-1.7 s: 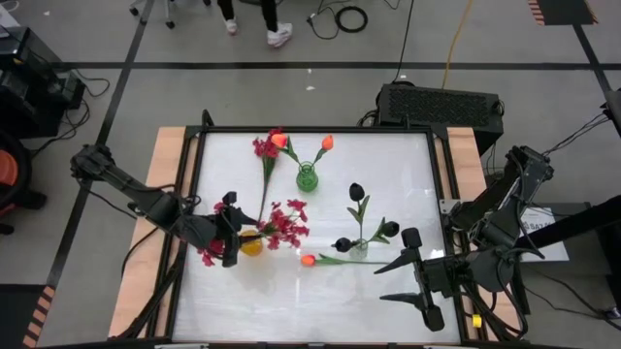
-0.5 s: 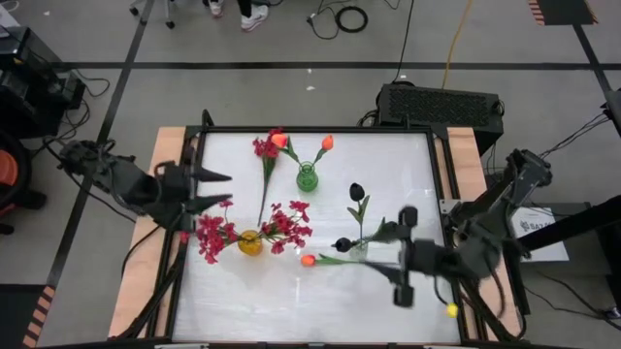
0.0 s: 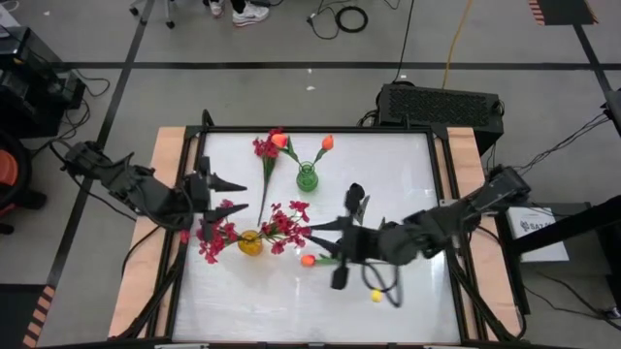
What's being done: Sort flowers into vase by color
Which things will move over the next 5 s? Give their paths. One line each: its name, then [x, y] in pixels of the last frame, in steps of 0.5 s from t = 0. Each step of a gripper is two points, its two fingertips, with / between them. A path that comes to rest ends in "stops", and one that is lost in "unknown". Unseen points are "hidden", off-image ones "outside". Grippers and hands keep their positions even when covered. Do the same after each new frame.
pink flower sprig: [283, 228] [283, 228] [283, 227] [284, 226] [284, 226] [284, 226] [278, 241] [270, 233] stops
robot's left gripper: [248, 188]/[249, 205] [255, 210]/[254, 227] [254, 211]/[253, 228] [264, 216]/[264, 232] [261, 226]/[261, 241] [272, 232]/[273, 246] [265, 237]/[265, 238] [256, 233]/[257, 234] [255, 232]/[256, 240] [244, 227]/[244, 243] [218, 152]/[227, 166]
robot's right gripper: [305, 235]/[306, 229] [278, 224]/[278, 223] [265, 228]/[265, 228] [285, 238]/[285, 238] [329, 257]/[329, 257] [331, 263]/[331, 263] [332, 263]/[332, 263] [331, 263]/[331, 263] [332, 263]/[332, 263] [335, 264]/[335, 264] [340, 265]/[340, 265]

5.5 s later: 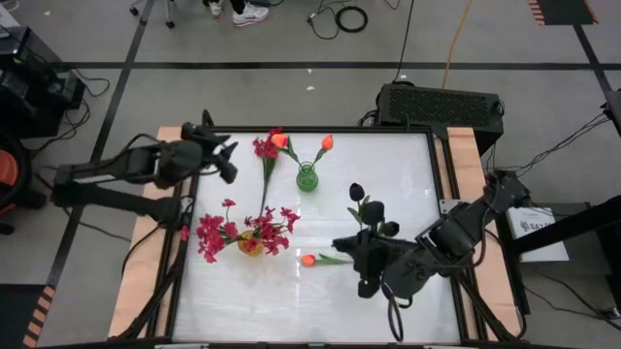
pink flower sprig with green leaves: [268, 162] [268, 162] [268, 162] [268, 162] [268, 162] [268, 161] [265, 159] [250, 143] [229, 119] [206, 120] [183, 121]
robot's left gripper: [230, 136]/[237, 143] [245, 147]/[251, 152] [253, 157]/[264, 164] [259, 169]/[271, 175] [258, 171]/[271, 176] [260, 172]/[273, 178] [261, 169]/[262, 169] [244, 159]/[245, 159] [227, 140]/[227, 140] [222, 134]/[222, 135] [196, 145]/[195, 146]
robot's right gripper: [333, 240]/[333, 240] [338, 229]/[338, 229] [344, 231]/[344, 231] [347, 240]/[347, 240] [347, 240]/[347, 240] [347, 240]/[347, 240] [346, 239]/[346, 239] [347, 239]/[347, 239] [342, 235]/[342, 235] [334, 247]/[334, 247] [279, 232]/[279, 232]

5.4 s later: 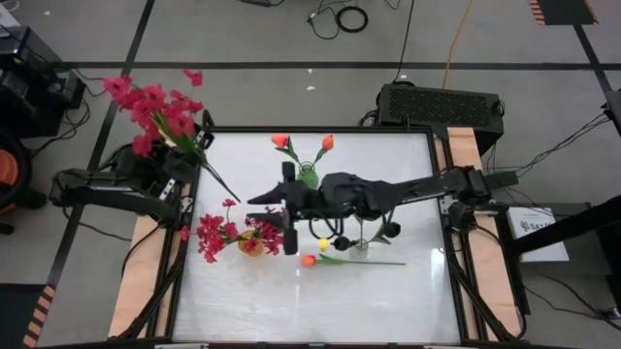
pink flower sprig with green leaves: [165, 122] [159, 142] [169, 155] [163, 157] [161, 158] [163, 157] [164, 154] [162, 152] [182, 151] [203, 150] [228, 159]
robot's left gripper: [199, 153]/[199, 154] [198, 169]/[198, 170] [210, 178]/[210, 179] [210, 179]/[208, 183] [218, 163]/[209, 184] [227, 173]/[219, 189] [218, 176]/[214, 185] [210, 181]/[209, 183] [203, 172]/[202, 174] [230, 179]/[229, 181] [245, 186]/[245, 188]
robot's right gripper: [248, 213]/[249, 202] [231, 208]/[234, 190] [232, 203]/[234, 193] [233, 200]/[233, 199] [235, 199]/[235, 199] [235, 198]/[236, 198] [235, 198]/[235, 198] [236, 208]/[239, 196] [300, 216]/[300, 184] [341, 246]/[339, 214] [353, 279]/[352, 248]

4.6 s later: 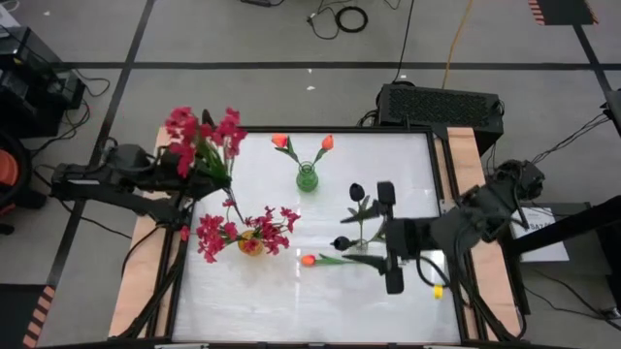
pink flower sprig with green leaves: [207, 149] [234, 162] [247, 176] [249, 184] [251, 187] [254, 190] [255, 192] [252, 188] [245, 184] [244, 186] [249, 192]
robot's left gripper: [233, 181]/[233, 182] [247, 188]/[246, 189] [255, 197]/[254, 198] [255, 205]/[255, 207] [256, 205]/[256, 206] [260, 208]/[260, 209] [258, 210]/[258, 211] [258, 208]/[258, 210] [252, 203]/[252, 204] [251, 207]/[251, 209] [254, 211]/[254, 212]
robot's right gripper: [343, 254]/[341, 222] [355, 282]/[355, 252] [358, 285]/[361, 255] stops

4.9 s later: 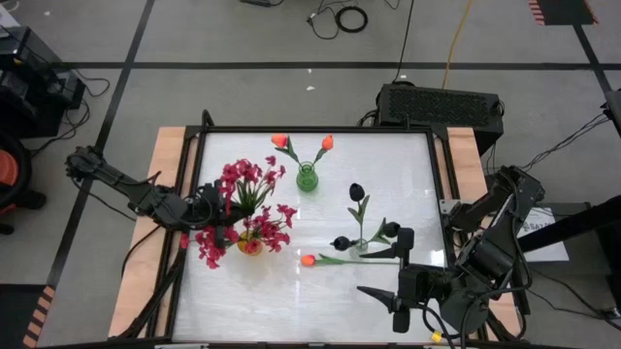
pink flower sprig with green leaves: [249, 190] [248, 199] [251, 205] [252, 209] [252, 209] [252, 208] [252, 202] [253, 194] [254, 194] [256, 199] [256, 201]
robot's left gripper: [254, 210]/[255, 211] [253, 216]/[253, 218] [253, 219]/[253, 220] [252, 220]/[252, 222] [253, 220]/[252, 222] [253, 220]/[253, 222] [253, 218]/[253, 220] [248, 206]/[248, 223] [230, 196]/[228, 215] [228, 204]/[225, 224] [227, 209]/[224, 229]
robot's right gripper: [357, 286]/[359, 256] [357, 285]/[359, 256] [357, 285]/[359, 256] [349, 268]/[355, 240] [288, 209]/[290, 190] [263, 216]/[263, 195] [257, 206]/[257, 203] [256, 200]/[256, 199] [255, 206]/[255, 206] [250, 208]/[250, 208] [251, 216]/[250, 212]

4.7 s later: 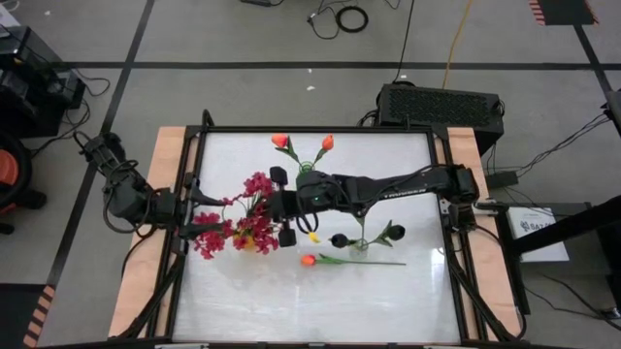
pink flower sprig with green leaves: [257, 201] [255, 201] [254, 201] [254, 201] [254, 201] [252, 197] [248, 192] [245, 195] [242, 197] stops
robot's left gripper: [227, 206]/[224, 226] [228, 211]/[225, 231] [225, 197]/[226, 216] [222, 185]/[224, 205] [242, 186]/[244, 204] [251, 191]/[253, 201] [242, 186]/[242, 186] [232, 196]/[232, 196] [234, 202]/[234, 203] [232, 199]/[233, 200] [232, 209]/[232, 211]
robot's right gripper: [249, 212]/[249, 212] [253, 217]/[252, 206] [278, 211]/[275, 187] [338, 220]/[332, 194] [354, 234]/[348, 209] [359, 245]/[351, 219] stops

